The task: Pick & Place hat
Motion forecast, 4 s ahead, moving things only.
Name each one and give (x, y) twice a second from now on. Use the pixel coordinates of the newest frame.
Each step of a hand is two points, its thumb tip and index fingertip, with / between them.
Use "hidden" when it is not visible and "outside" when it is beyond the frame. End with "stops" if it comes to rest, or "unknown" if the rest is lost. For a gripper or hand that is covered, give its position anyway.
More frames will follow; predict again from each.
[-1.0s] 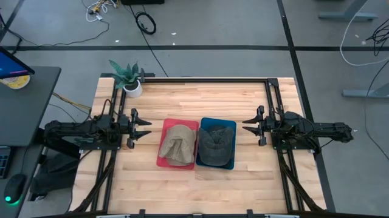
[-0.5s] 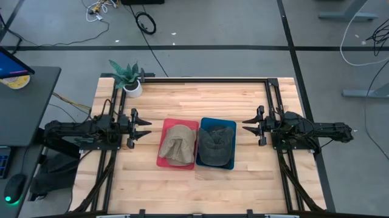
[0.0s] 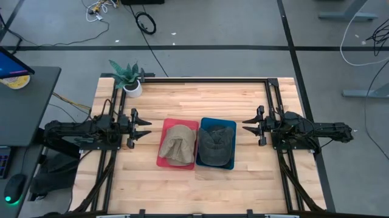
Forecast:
human hand: outside (0, 217)/(2, 206) (0, 208)/(6, 190) (0, 199)/(4, 182) (0, 197)/(7, 181) (0, 195)/(7, 181) (0, 195)/(5, 181) (0, 194)/(3, 180) (0, 194)/(2, 180)

